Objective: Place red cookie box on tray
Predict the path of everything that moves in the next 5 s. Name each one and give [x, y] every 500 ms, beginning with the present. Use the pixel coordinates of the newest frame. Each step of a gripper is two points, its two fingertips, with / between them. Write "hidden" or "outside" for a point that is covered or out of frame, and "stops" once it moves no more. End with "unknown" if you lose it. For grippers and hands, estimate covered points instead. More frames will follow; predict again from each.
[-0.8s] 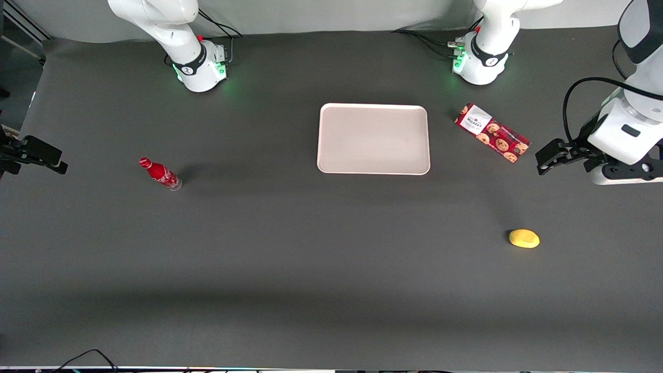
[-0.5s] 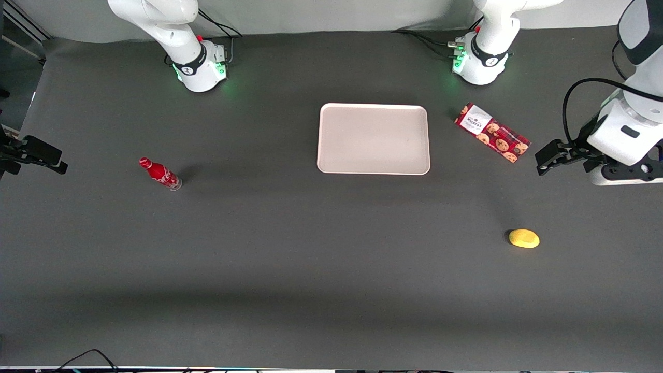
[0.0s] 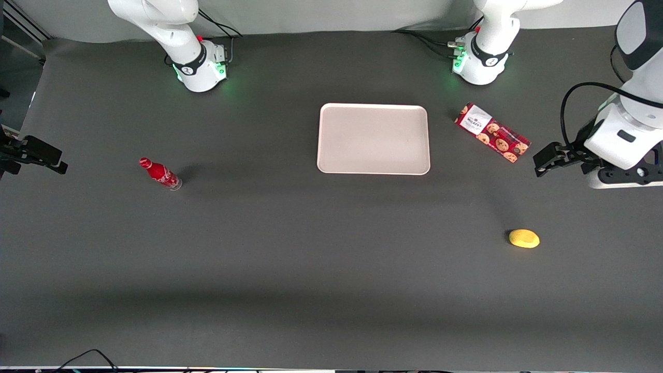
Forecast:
red cookie box: [492, 133] [492, 133] [492, 133] [492, 133] [492, 133] [492, 133] [492, 133] [492, 133] [491, 135] [494, 136] [515, 119]
right gripper: [592, 177]/[631, 175] [584, 176]/[622, 172] [581, 179]/[610, 166] [556, 155]/[579, 142] [528, 144]/[545, 130] [521, 143]/[538, 130] [510, 143]/[524, 130] [498, 142]/[511, 129] [495, 142]/[506, 129] [499, 144]/[510, 133] [522, 131]/[539, 121]

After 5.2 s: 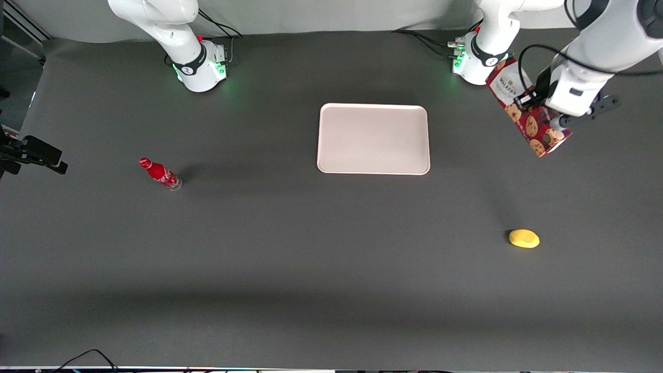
red cookie box: [528, 108] [517, 103] [442, 117] [412, 134] stops
right gripper: [536, 120]/[555, 111] [527, 115]/[547, 107] [435, 122]/[453, 122] [406, 139]/[421, 139] [406, 141]/[420, 141] [404, 142]/[418, 142] [401, 144]/[417, 144] [423, 148]/[443, 148] [451, 152]/[476, 153] [479, 157]/[509, 158] [534, 164]/[568, 163]

